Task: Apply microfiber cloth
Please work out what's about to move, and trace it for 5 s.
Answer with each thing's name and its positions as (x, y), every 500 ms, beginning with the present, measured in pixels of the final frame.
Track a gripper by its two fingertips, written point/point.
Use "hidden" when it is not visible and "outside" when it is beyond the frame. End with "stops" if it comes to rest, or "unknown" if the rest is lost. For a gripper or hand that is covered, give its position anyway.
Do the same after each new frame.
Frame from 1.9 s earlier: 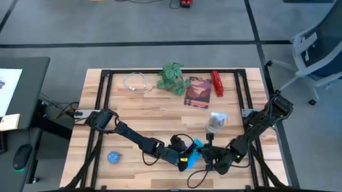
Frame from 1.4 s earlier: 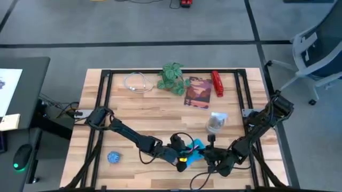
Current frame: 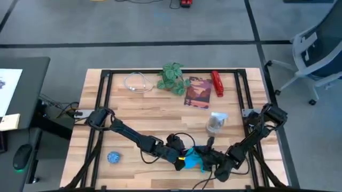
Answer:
blue microfiber cloth: (194, 159) (198, 161) (200, 154) (200, 148) (199, 146) (199, 146) (203, 149) (205, 150) (206, 151) (206, 152) (215, 154)
black smartphone: (191, 151) (190, 150) (188, 150) (188, 151) (188, 151) (187, 151) (186, 149) (177, 146) (166, 144) (160, 143) (160, 143)
left gripper: (186, 149)/(189, 155) (185, 148)/(188, 154) (184, 149)/(187, 154) (184, 150)/(187, 154) (184, 149)/(187, 154) (183, 149)/(187, 155) (180, 149)/(184, 154) (170, 147)/(178, 151) (159, 146)/(171, 148) (150, 146)/(165, 148) (162, 148)/(172, 153)
right gripper: (194, 148)/(194, 150) (199, 153)/(199, 155) (205, 146)/(204, 148) (204, 142)/(203, 144) (199, 145)/(198, 147) (198, 147)/(198, 149) (206, 153)/(205, 155) (209, 155)/(208, 157) (210, 156)/(210, 158) (211, 157)/(211, 159) (222, 158)/(222, 160)

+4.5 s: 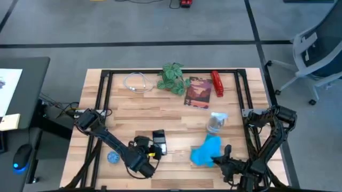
blue microfiber cloth: (206, 152) (215, 154) (221, 154) stops
clear spray bottle: (216, 123) (216, 123) (216, 123) (216, 123) (216, 123) (213, 124) (203, 119) (193, 114) (185, 109) stops
left gripper: (150, 146)/(165, 148) (162, 148)/(172, 153) (169, 142)/(176, 147) (175, 122)/(178, 131) (162, 119)/(160, 131) (163, 121)/(162, 132) (163, 122)/(162, 133) (163, 124)/(163, 134) (162, 124)/(163, 136) (158, 121)/(160, 134) (143, 108)/(144, 114)
right gripper: (211, 157)/(211, 159) (222, 158)/(222, 160) (232, 155)/(232, 158) (234, 138)/(240, 150) (228, 116)/(227, 128) (219, 114)/(218, 125) (207, 108)/(207, 119) (195, 102)/(195, 114) (191, 99)/(192, 111) (215, 107)/(217, 120) (214, 107)/(217, 118)

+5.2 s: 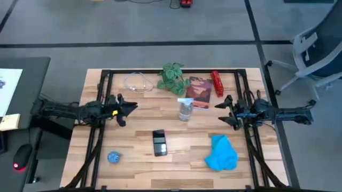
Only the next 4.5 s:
left gripper: (137, 103)/(138, 106) (138, 108)/(138, 111) (138, 111)/(139, 115) (137, 110)/(137, 114) (135, 109)/(136, 112) stops

